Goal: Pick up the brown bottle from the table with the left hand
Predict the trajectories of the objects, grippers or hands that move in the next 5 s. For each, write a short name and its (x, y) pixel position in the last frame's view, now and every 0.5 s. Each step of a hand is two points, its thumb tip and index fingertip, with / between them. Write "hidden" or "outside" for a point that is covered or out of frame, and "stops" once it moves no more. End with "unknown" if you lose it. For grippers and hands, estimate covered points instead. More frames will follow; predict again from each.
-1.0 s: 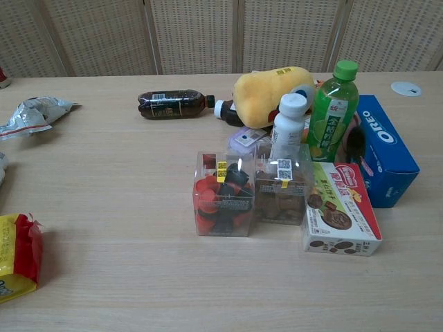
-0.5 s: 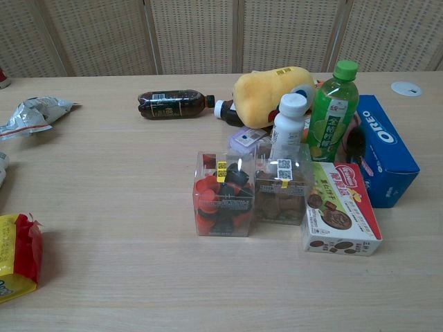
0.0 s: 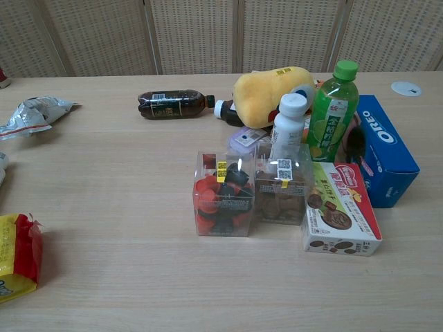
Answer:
brown bottle with black cap: (174, 104) (174, 104) (174, 104) (174, 104) (176, 104) (181, 110) (181, 110) (181, 110) (183, 113) (184, 127) (188, 151)
left robot hand: outside (89, 103)/(96, 62) (134, 109)/(135, 72) (167, 118)/(163, 86) (174, 128)/(172, 95) (162, 154)/(173, 116) (138, 130)/(146, 89) (171, 132)/(173, 94) (185, 141)/(188, 104) (178, 177)/(193, 133) (163, 165)/(180, 114)

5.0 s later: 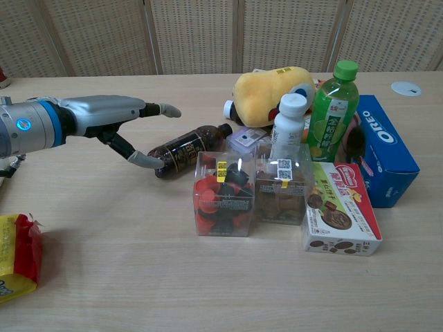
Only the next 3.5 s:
brown bottle with black cap: (188, 151) (187, 149) (184, 144) (183, 143) (182, 137) (179, 117) (163, 70) hidden
left robot hand: (163, 165)/(180, 114) (182, 170)/(201, 111) (170, 170)/(195, 119) (176, 165)/(191, 121) (180, 151)/(192, 116) (175, 124)/(185, 102) (161, 76)/(170, 52) outside

